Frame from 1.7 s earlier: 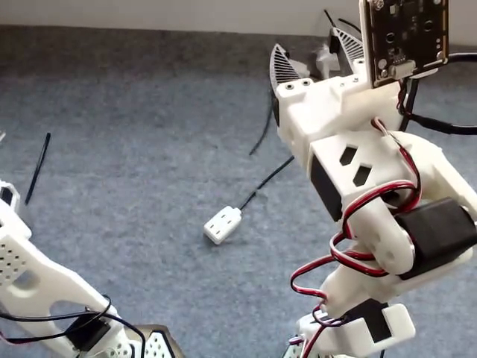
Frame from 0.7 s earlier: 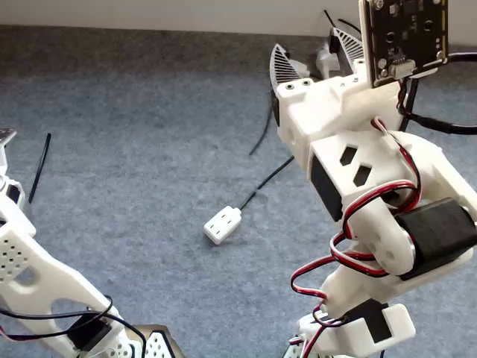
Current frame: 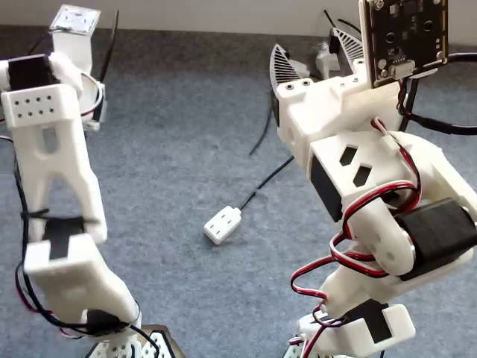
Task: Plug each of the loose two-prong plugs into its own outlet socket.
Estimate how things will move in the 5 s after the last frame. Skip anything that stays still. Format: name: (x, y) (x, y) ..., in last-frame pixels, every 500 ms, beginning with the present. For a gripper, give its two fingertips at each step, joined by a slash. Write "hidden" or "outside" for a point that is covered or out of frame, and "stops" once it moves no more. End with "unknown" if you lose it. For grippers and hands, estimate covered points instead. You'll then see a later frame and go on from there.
white two-prong plug with black cord: (98, 91) (130, 93) (152, 97) (118, 107) (103, 116) (87, 125) (106, 130) (134, 134) (147, 135) (169, 137) (175, 117)
left gripper: (84, 108)/(101, 111) (122, 105)/(138, 101) (150, 102)/(164, 92) (119, 106)/(123, 97) (106, 112)/(104, 105) (94, 118)/(84, 113) (114, 122)/(106, 116) (142, 125)/(137, 118) (156, 129)/(152, 122) (174, 134)/(173, 127) (176, 116)/(179, 108)
right gripper: (277, 45)/(333, 28) (276, 44)/(332, 30) (275, 45)/(330, 32) (229, 84)/(272, 74) (174, 131)/(200, 123) (119, 177)/(129, 171) (134, 153)/(140, 148) (166, 112)/(172, 108) (176, 103)/(182, 99) (208, 74)/(215, 70) (266, 43)/(273, 43)

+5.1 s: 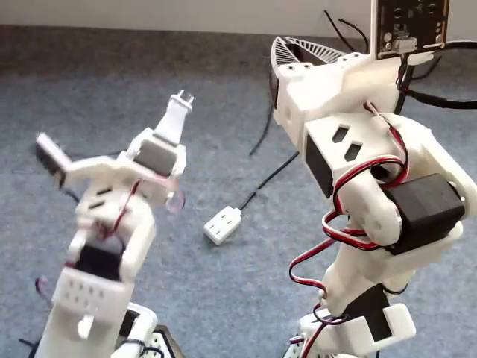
left gripper: (176, 111)/(180, 103) (181, 184)/(191, 182) (197, 213)/(207, 214) (208, 224)/(219, 225) (210, 224)/(221, 226) (209, 225)/(219, 227) (206, 227)/(216, 229) (205, 227)/(215, 229) (203, 228)/(218, 229) (197, 233)/(235, 230) (192, 238)/(252, 231)

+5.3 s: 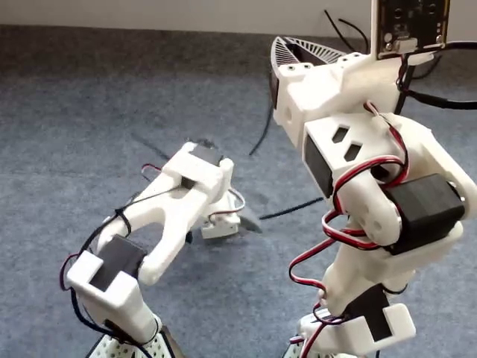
white two-prong plug with black cord: (205, 201) (205, 198) (206, 195) (206, 195) (206, 195) (230, 170) (269, 128) (308, 86) (325, 69) (329, 68) (338, 68)
white outlet socket with black cord: (227, 219) (227, 216) (227, 213) (227, 213) (227, 213) (249, 189) (287, 151) (326, 112) (339, 90) (342, 86) (346, 86)
left gripper: (189, 242)/(262, 232) (135, 189)/(201, 152) (84, 141)/(144, 77) (85, 145)/(144, 81) (87, 148)/(145, 84) (91, 152)/(149, 89) (97, 154)/(156, 93) (103, 157)/(163, 98) (107, 156)/(167, 99) (108, 157)/(168, 101) (115, 157)/(177, 103)
right gripper: (278, 37)/(285, 38) (273, 70)/(296, 67) (264, 109)/(300, 99) (233, 200)/(247, 168) (225, 226)/(229, 199) (244, 200)/(248, 178) (281, 160)/(288, 139) (318, 120)/(327, 100) (332, 98)/(341, 79) (335, 94)/(348, 67) (340, 89)/(368, 38)

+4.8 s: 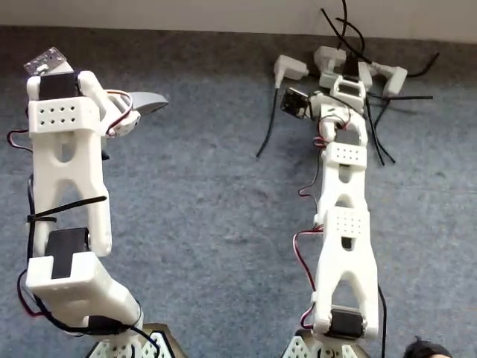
white two-prong plug with black cord: (330, 69) (350, 66) (339, 91) stops
white outlet socket with black cord: (343, 86) (350, 87) (348, 108) stops
left gripper: (109, 158)/(168, 102) (124, 156)/(191, 104) (125, 157)/(192, 104) (112, 153)/(236, 113) (100, 200)/(204, 210) (98, 216)/(155, 234) (113, 211)/(118, 212) (138, 223)/(144, 226) (139, 240)/(146, 242) stops
right gripper: (337, 94)/(352, 60) (346, 81)/(394, 6) (350, 34)/(395, 0) (421, 45)/(466, 7) (457, 26)/(473, 18) (417, 90)/(435, 93) (337, 198)/(361, 199) (319, 224)/(337, 222) (307, 236)/(321, 236) (302, 245)/(315, 244) (300, 249)/(313, 248)

